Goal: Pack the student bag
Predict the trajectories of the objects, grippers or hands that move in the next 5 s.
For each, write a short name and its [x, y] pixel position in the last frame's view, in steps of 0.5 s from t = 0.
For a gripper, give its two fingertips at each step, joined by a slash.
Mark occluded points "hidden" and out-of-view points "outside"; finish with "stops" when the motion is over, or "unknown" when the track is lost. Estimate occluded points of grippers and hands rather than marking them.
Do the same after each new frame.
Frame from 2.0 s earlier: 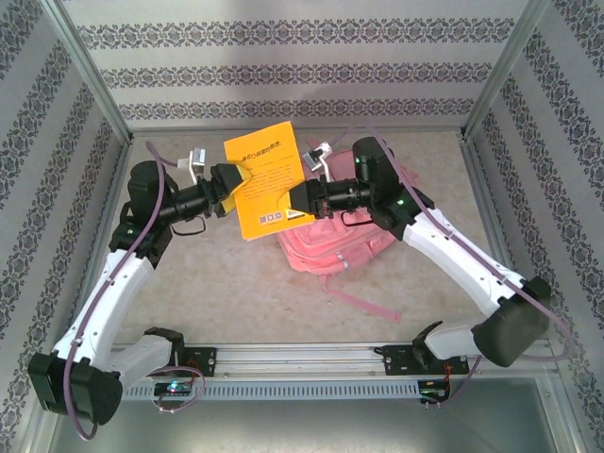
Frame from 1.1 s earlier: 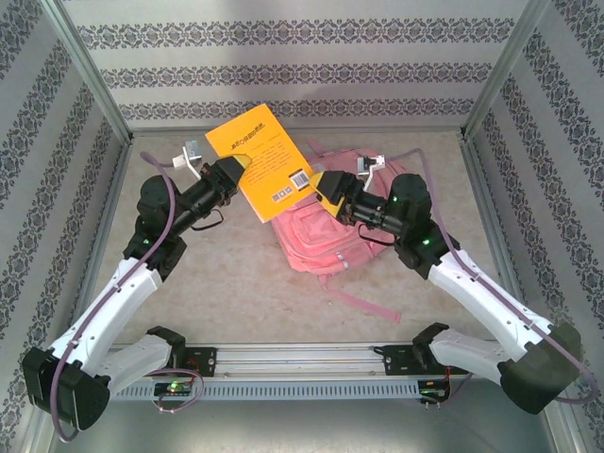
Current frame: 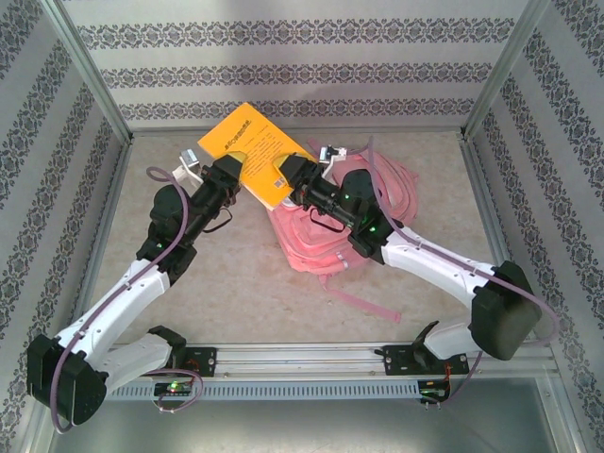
orange book: [258, 156] [346, 167] [410, 196] [435, 208] [432, 208] [430, 210] [430, 215] [429, 216] [427, 220] [423, 225] [419, 230]
pink backpack: [336, 209] [336, 209] [336, 209] [331, 211] [325, 215] stops
robot's left gripper: [244, 158]/[244, 156] [248, 165]/[263, 148] [330, 212]/[353, 205] [313, 239]/[336, 232] [265, 212]/[290, 206] [346, 214]/[368, 212] [362, 206]/[379, 202] [365, 212]/[380, 208] [353, 198]/[369, 194] [350, 205]/[367, 201] [359, 205]/[375, 200]
robot's right gripper: [276, 162]/[277, 172] [354, 174]/[356, 177] [428, 217]/[432, 220] [437, 213]/[442, 216] [431, 212]/[436, 215] [433, 215]/[438, 217] [432, 221]/[438, 223] [432, 221]/[438, 224] [431, 225]/[436, 227] [425, 230]/[430, 233] [421, 234]/[426, 236]

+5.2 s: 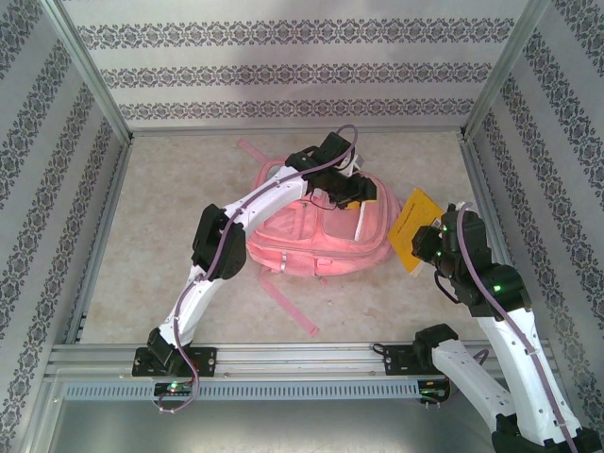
orange book: [418, 231] [431, 216] [410, 218] [381, 225] [350, 221] [319, 213] [329, 216] [331, 218] hidden hidden hidden
pink backpack: [323, 217] [325, 216] [317, 214] [305, 212] [302, 212] [300, 213] [301, 218] [303, 217] [304, 225] stops
robot's left gripper: [362, 204]/[374, 200] [368, 199]/[368, 199] [321, 168]/[321, 168] [307, 164]/[307, 164] [309, 164]/[309, 164] [306, 163]/[306, 163] [306, 178]/[306, 177] [315, 176]/[315, 176] [335, 191]/[335, 191] [337, 183]/[337, 183] [337, 184]/[337, 184]
robot's right gripper: [421, 234]/[426, 236] [429, 224]/[434, 227] [445, 210]/[450, 212] [383, 226]/[387, 228] [352, 216]/[354, 219] [310, 210]/[319, 217] [367, 203]/[383, 213] [395, 222]/[402, 225] [366, 252]/[373, 253] [326, 289]/[335, 285] [322, 292]/[333, 287]

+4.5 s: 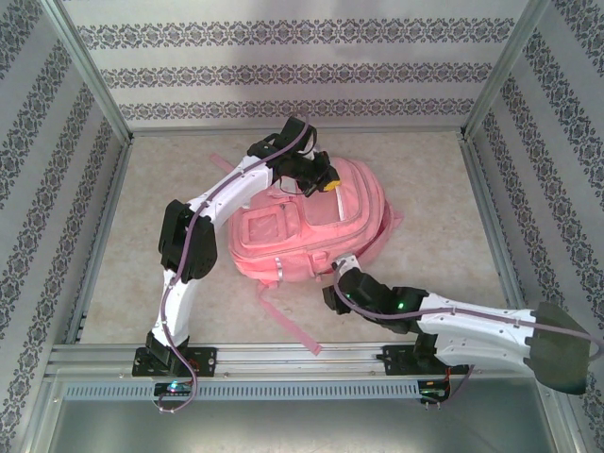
pink backpack: [307, 223] [307, 223] [307, 223] [304, 218] [301, 213] [300, 210] [299, 208] stops
robot's left gripper: [337, 183]/[337, 183] [337, 184]/[337, 184] [336, 186]/[336, 185] [322, 187]/[332, 178] [259, 216]/[273, 203] [236, 275]/[246, 261] [247, 261]/[252, 253] [246, 256]/[247, 256] [244, 252]/[244, 251] [244, 250]/[244, 250] [241, 247]/[241, 247]
robot's right gripper: [326, 289]/[335, 286] [321, 292]/[333, 288] [315, 280]/[318, 279] [334, 278]/[335, 278] [309, 274]/[310, 274] [300, 269]/[301, 269] [299, 268]/[300, 268] [300, 268]/[300, 268] [304, 266]/[305, 265] [316, 263]/[316, 263] [337, 262]/[338, 262]

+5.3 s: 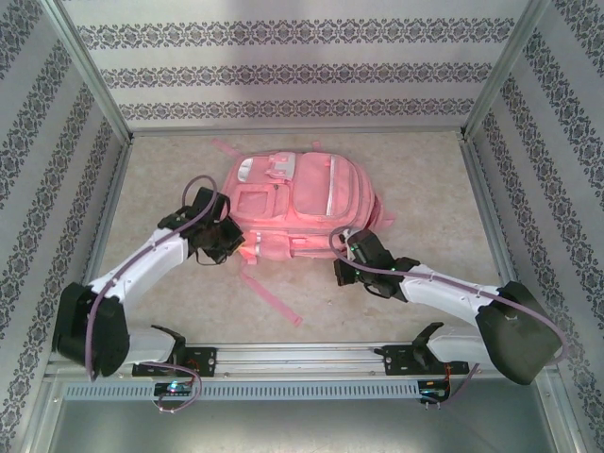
robot's left gripper: [239, 243]/[240, 243] [221, 227]/[231, 217] [245, 247]/[253, 236] [256, 240]/[262, 232] [260, 232]/[260, 231] [252, 231]/[252, 231] [249, 229]/[249, 229] [258, 240]/[259, 239] stops
robot's right gripper: [338, 265]/[338, 265] [306, 269]/[306, 269] [289, 268]/[290, 268] [284, 267]/[284, 267] [290, 268]/[290, 268] [315, 269]/[315, 269] [309, 278]/[316, 277] [291, 270]/[303, 272] [296, 260]/[299, 262] [310, 266]/[310, 266] [317, 268]/[324, 271]

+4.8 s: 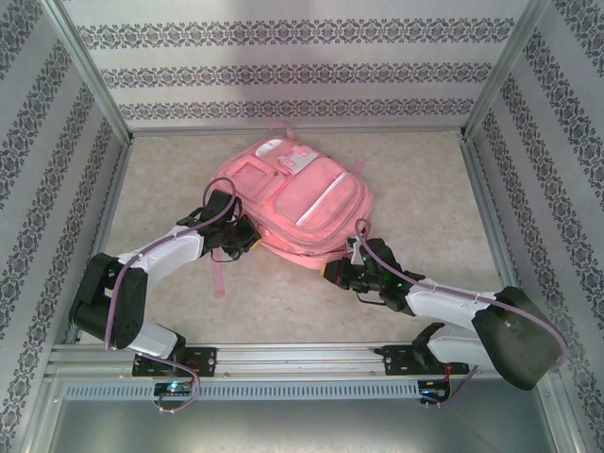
pink backpack: [294, 199] [294, 199] [294, 199] [300, 198] [309, 197] [310, 195] [311, 194] [311, 194] [309, 194] [304, 192] [299, 190]
robot's left gripper: [259, 240]/[259, 240] [262, 247]/[269, 241] [268, 256]/[274, 251] [277, 258]/[282, 254] [300, 255]/[304, 252] [300, 256]/[304, 253] [300, 256]/[304, 253] [300, 256]/[304, 253] [297, 256]/[300, 254] [284, 250]/[287, 248] [256, 235]/[265, 226]
robot's right gripper: [322, 271]/[322, 272] [315, 259]/[323, 264] [311, 265]/[317, 272] [312, 259]/[317, 266] [351, 267]/[357, 274] [342, 271]/[350, 280] [330, 256]/[335, 263] [330, 255]/[333, 261] [331, 256]/[331, 257] [347, 258]/[348, 258] [319, 258]/[319, 258]

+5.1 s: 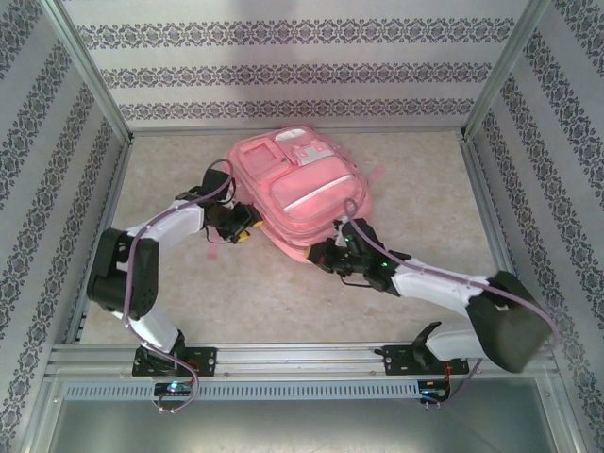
pink backpack: [298, 190] [294, 190] [291, 190] [291, 190] [291, 190] [291, 191] [288, 195] stops
robot's left gripper: [250, 234]/[260, 224] [238, 262]/[249, 250] [248, 241]/[256, 230] [255, 231]/[259, 225] [257, 230]/[257, 230] [256, 230]/[257, 230] [245, 232]/[253, 224] [224, 261]/[236, 246] [238, 257]/[247, 245] [245, 245]/[245, 245] [248, 245]/[248, 245]
robot's right gripper: [307, 256]/[307, 256] [273, 247]/[273, 247] [270, 247]/[270, 248] [270, 247]/[271, 248] [275, 250]/[276, 250] [293, 254]/[293, 255] [295, 260]/[296, 260] [267, 265]/[267, 265] [262, 263]/[263, 263] [272, 264]/[273, 264] [304, 262]/[304, 262]

